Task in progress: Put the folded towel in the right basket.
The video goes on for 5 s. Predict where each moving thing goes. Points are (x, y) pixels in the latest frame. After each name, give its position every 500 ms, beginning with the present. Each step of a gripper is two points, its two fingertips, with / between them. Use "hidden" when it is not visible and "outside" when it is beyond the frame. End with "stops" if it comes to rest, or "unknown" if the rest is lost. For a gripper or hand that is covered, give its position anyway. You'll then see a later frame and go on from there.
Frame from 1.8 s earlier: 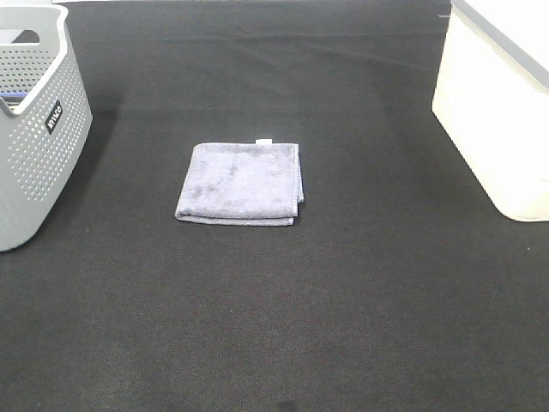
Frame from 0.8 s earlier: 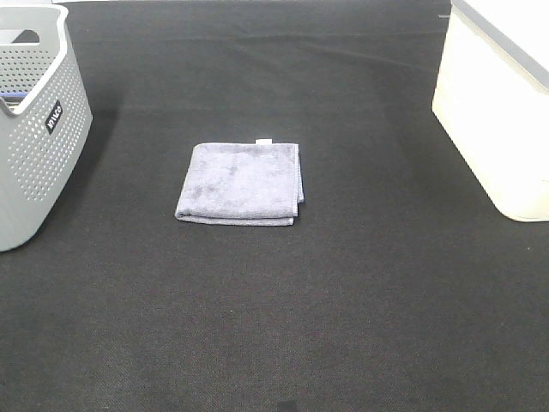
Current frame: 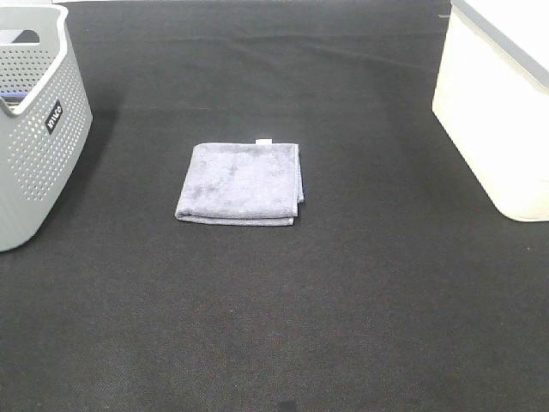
folded lavender towel: (241, 184) (241, 184) (241, 184) (241, 184) (241, 184) (241, 184) (241, 184) (241, 184) (241, 184) (241, 184) (256, 166)
black robot gripper: outside outside outside outside outside outside (449, 19)/(508, 33) (341, 83)/(388, 99) (312, 120)/(355, 136) (289, 154)/(328, 172) (284, 150)/(315, 163)

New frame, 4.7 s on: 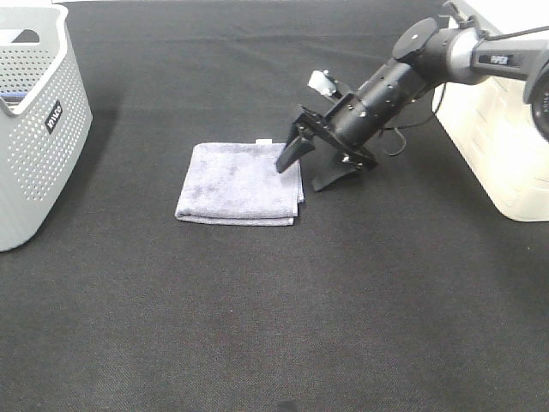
folded lavender towel: (241, 184) (269, 150) (298, 116) (375, 19) (502, 9) (543, 46) hidden hidden hidden hidden hidden
black robot gripper: (279, 170)/(316, 189) (289, 132)/(314, 141) (300, 94)/(313, 93) outside outside outside outside outside outside outside outside

